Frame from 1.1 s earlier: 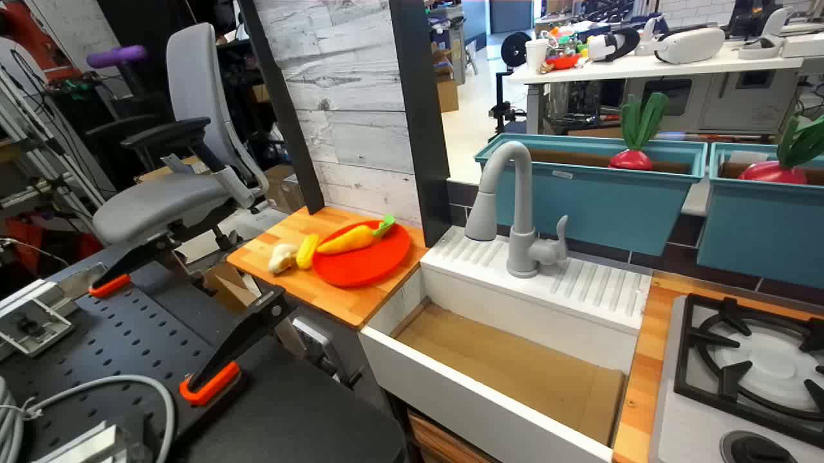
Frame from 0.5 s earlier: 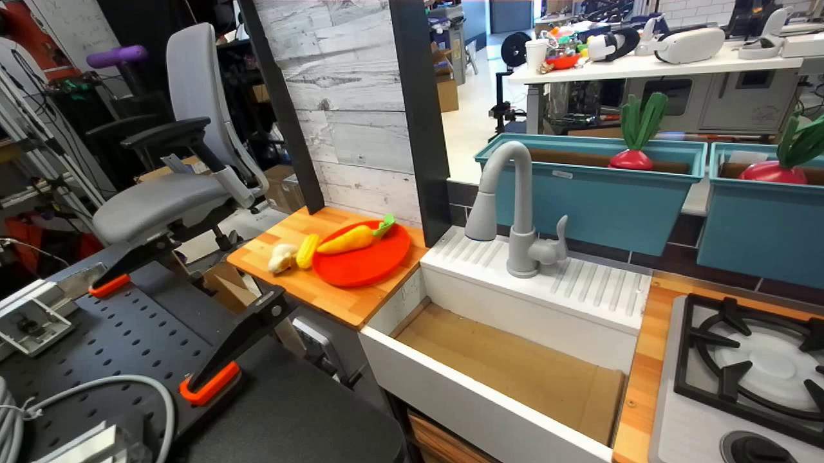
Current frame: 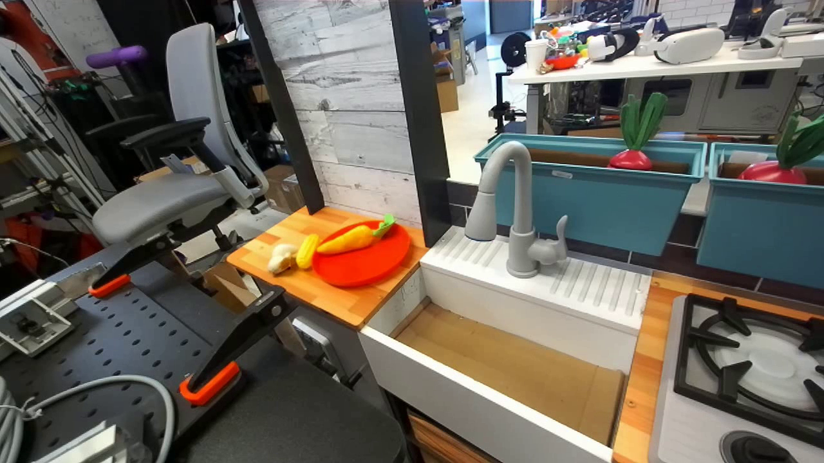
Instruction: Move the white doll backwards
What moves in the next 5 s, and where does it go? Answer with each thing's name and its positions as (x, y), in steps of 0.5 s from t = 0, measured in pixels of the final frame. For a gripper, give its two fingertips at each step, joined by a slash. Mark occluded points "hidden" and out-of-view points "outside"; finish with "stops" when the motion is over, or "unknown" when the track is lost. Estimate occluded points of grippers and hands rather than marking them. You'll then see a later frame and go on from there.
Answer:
small white plush doll: (282, 257) (282, 257) (282, 257) (282, 257) (282, 257) (282, 258) (281, 258) (281, 258) (284, 239) (288, 219) (292, 202)
gripper: outside (321, 29)/(252, 48) (306, 151)/(252, 152) (309, 207)/(258, 209) (299, 233)/(251, 237) (290, 244)/(244, 251) (297, 253)/(256, 259) (291, 260)/(275, 263) (292, 250)/(286, 252) (293, 208)/(287, 210) (301, 206)/(295, 208)

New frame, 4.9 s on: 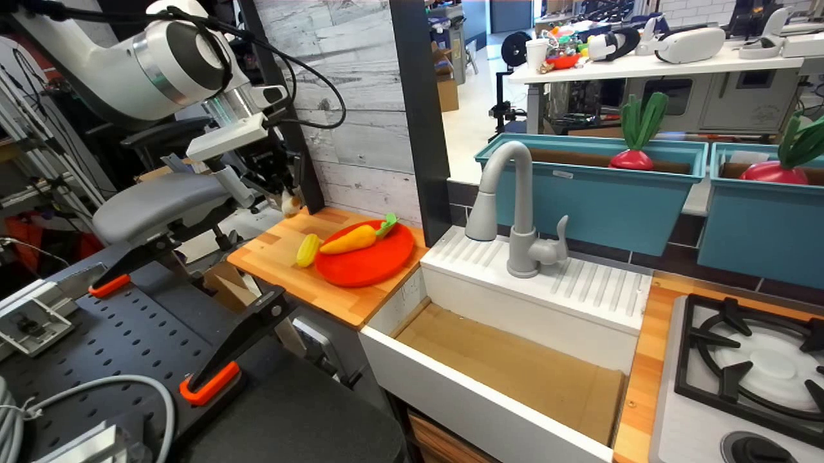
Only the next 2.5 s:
small white plush doll: (291, 201) (299, 211) (308, 211) (315, 217) stops
gripper: (299, 204)/(294, 205) (309, 213)/(305, 215) (318, 212)/(313, 214) (329, 217)/(311, 222) (333, 213)/(300, 223) (324, 208)/(290, 220)

